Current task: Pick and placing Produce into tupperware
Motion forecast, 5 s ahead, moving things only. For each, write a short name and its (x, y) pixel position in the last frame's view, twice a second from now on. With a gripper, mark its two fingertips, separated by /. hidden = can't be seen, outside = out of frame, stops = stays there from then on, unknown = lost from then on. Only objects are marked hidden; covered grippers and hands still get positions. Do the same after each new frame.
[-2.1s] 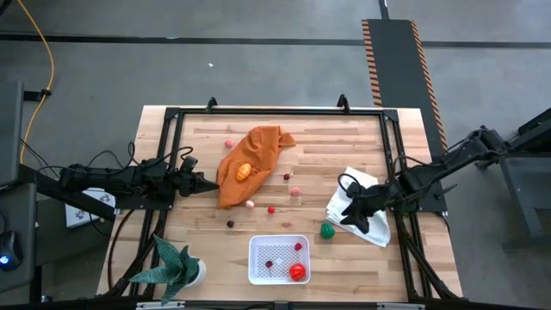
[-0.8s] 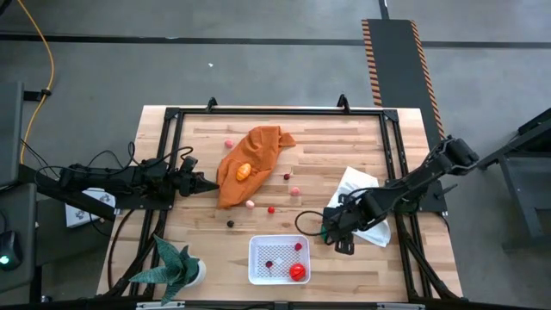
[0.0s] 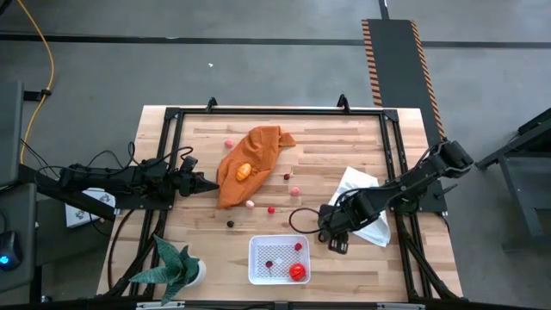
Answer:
robot's right gripper: (332, 234)/(335, 224) (330, 224)/(340, 219) (326, 229)/(338, 226) (323, 232)/(337, 230) (322, 232)/(335, 229) (320, 232)/(335, 229) (319, 229)/(334, 227) (319, 232)/(334, 229) stops

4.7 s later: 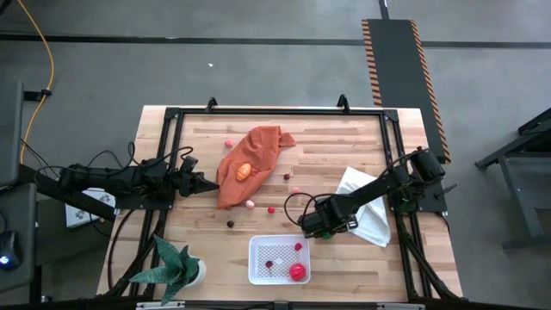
green bell pepper: (327, 231) (330, 230) (333, 227) (329, 221) (325, 215) (318, 221) (311, 227) (306, 226) (303, 218) (297, 224) (291, 231)
robot's right gripper: (321, 234)/(333, 231) (324, 232)/(336, 230) (327, 230)/(339, 228) (325, 222)/(337, 219) (316, 219)/(326, 216) (307, 229)/(310, 222) (310, 237)/(306, 226) (309, 239)/(302, 227) (305, 227)/(300, 214) (301, 230)/(297, 215) (294, 236)/(291, 221)

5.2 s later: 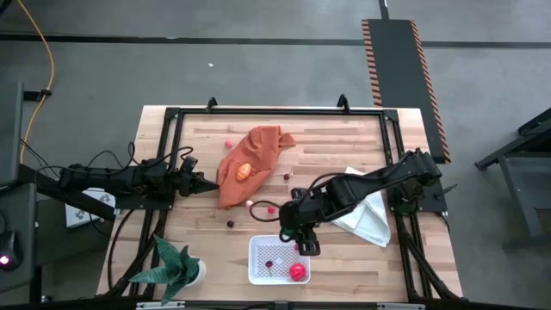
green bell pepper: (288, 233) hidden hidden hidden hidden hidden hidden (277, 259) hidden hidden hidden
robot's right gripper: (292, 238)/(291, 223) (285, 249)/(284, 235) (283, 256)/(282, 242) (282, 261)/(281, 247) (280, 263)/(280, 250) (281, 263)/(281, 249) (281, 263)/(281, 250) (280, 265)/(280, 250) (275, 265)/(275, 249) (276, 258)/(275, 241) (276, 245)/(275, 235)

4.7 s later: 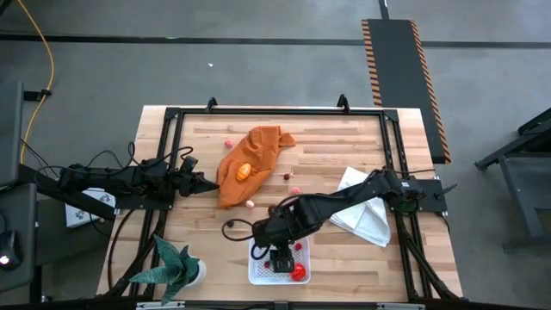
robot's right gripper: (272, 255)/(271, 240) (280, 237)/(279, 228) (290, 223)/(290, 214) (309, 217)/(310, 209) (308, 205)/(309, 197) (302, 198)/(302, 191) (299, 194)/(301, 183) (298, 196)/(301, 185) (298, 198)/(299, 187) stops

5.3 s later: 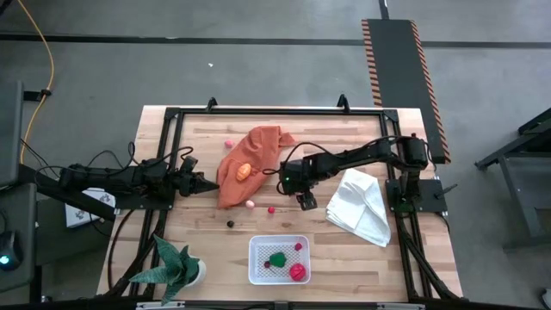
robot's right gripper: (297, 198)/(294, 186) (297, 198)/(294, 187) (297, 197)/(294, 188) (296, 195)/(295, 188) (293, 191)/(291, 184) (293, 190)/(292, 183) (292, 187)/(292, 179) (293, 187)/(293, 179) (295, 204)/(298, 196) (296, 210)/(302, 204) (275, 230)/(283, 226)

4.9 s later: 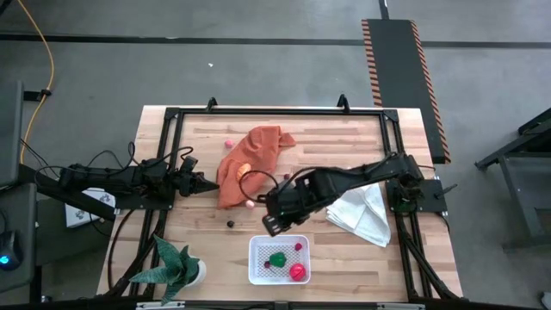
robot's right gripper: (280, 226)/(287, 222) (276, 245)/(284, 242) (276, 252)/(284, 250) (274, 253)/(282, 250) (271, 253)/(278, 250) (270, 253)/(278, 250) (267, 252)/(277, 248) (261, 253)/(271, 249) (274, 234)/(283, 228) (277, 219)/(286, 212) (293, 198)/(300, 188)

